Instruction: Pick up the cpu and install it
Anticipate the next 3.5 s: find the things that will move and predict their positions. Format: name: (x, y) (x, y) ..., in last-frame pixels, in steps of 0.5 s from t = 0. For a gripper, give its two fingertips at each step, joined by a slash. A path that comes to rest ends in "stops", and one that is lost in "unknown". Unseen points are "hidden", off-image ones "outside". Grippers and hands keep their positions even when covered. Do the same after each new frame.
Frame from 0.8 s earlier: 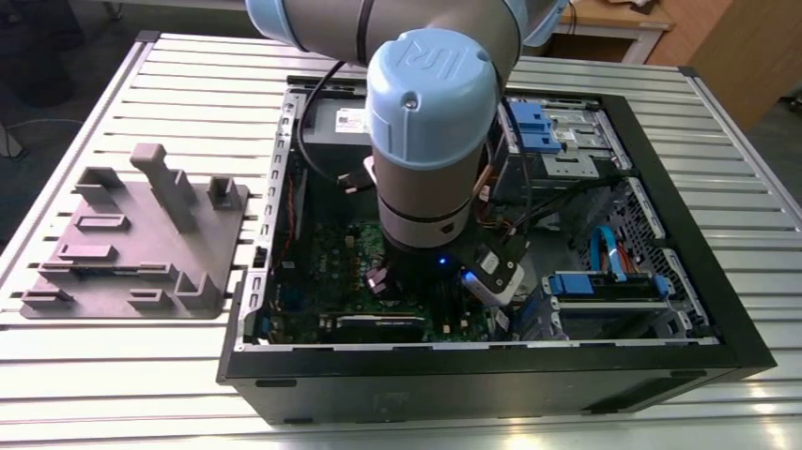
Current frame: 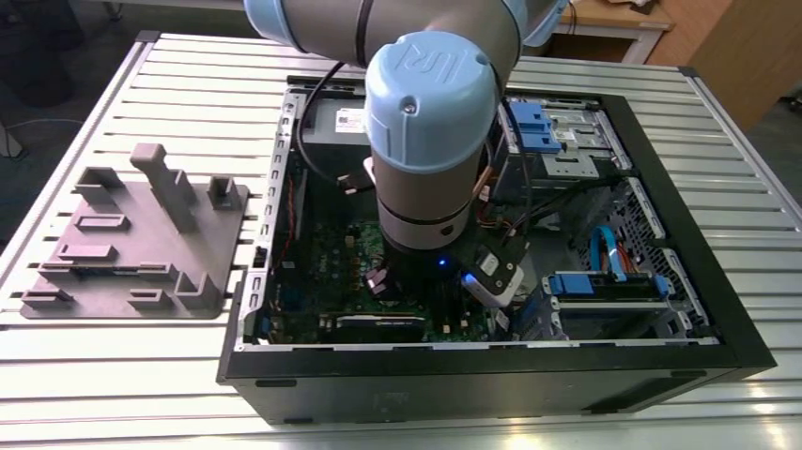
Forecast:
gripper: (425, 301)/(424, 301) (424, 300)/(424, 300) (425, 297)/(425, 297) (426, 291)/(426, 292) (427, 289)/(427, 289) (415, 284)/(414, 284) (410, 283)/(410, 283) (404, 284)/(404, 284)

